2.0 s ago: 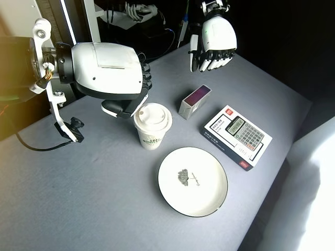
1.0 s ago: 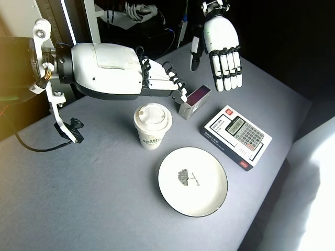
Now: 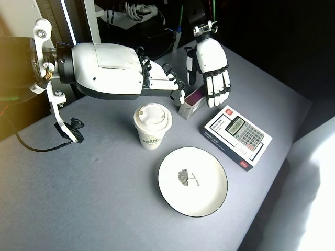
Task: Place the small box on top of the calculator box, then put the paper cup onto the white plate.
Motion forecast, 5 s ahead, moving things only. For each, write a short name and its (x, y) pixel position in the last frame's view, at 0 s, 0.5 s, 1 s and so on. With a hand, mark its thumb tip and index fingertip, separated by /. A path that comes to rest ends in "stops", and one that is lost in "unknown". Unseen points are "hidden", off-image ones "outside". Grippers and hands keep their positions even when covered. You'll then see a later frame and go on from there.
small box with purple side: (195, 102) (189, 99) (187, 99) (199, 101) (210, 106) (221, 113) (231, 119) (232, 123) stops
left robot hand: (131, 90)/(176, 95) (131, 90)/(176, 96) (131, 90)/(175, 96) (131, 90)/(175, 97) (132, 91)/(176, 97) (134, 93)/(178, 98) (136, 95)/(179, 99) (139, 95)/(181, 98) (138, 111)/(179, 113) (141, 107)/(189, 103) (142, 108)/(188, 107)
right robot hand: (191, 84)/(211, 107) (190, 89)/(200, 109) (190, 91)/(197, 105) (201, 92)/(208, 105) (213, 97)/(219, 111) (224, 102)/(231, 117) (235, 108)/(242, 124) (232, 112)/(249, 131) (224, 112)/(259, 136) (219, 106)/(266, 128) (203, 85)/(236, 108)

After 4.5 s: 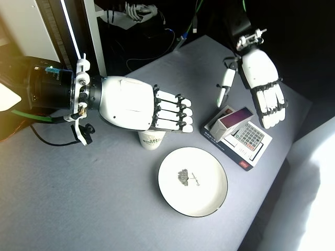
white paper cup with lid: (152, 126) (152, 126) (152, 127) (153, 127) (150, 125) (151, 124) (166, 121) (200, 122) (204, 145) (208, 157) (209, 158)
left robot hand: (141, 107)/(189, 103) (142, 108)/(188, 107) (143, 109)/(188, 110) (143, 111)/(186, 113) (140, 113)/(173, 113) (140, 113)/(172, 113) (155, 107)/(188, 110) (190, 106)/(223, 111) (195, 129)/(226, 135) (198, 140)/(232, 151) (196, 137)/(240, 159)
right robot hand: (219, 106)/(266, 128) (203, 85)/(236, 108) (187, 64)/(207, 88) (177, 54)/(188, 77) (172, 51)/(179, 77) (172, 50)/(177, 77) (172, 50)/(177, 77) (171, 50)/(177, 76) (173, 51)/(177, 76) stops

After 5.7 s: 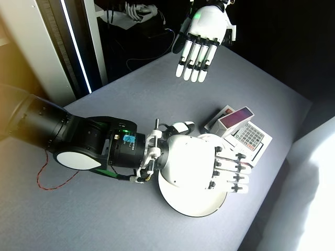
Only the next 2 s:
left robot hand: (193, 129)/(250, 169) (197, 117)/(261, 151) (181, 118)/(232, 137) (160, 121)/(192, 125) (139, 124)/(153, 112)
right robot hand: (175, 53)/(178, 77) (174, 53)/(178, 76) (177, 54)/(181, 73) (179, 56)/(184, 68) (182, 58)/(188, 64)

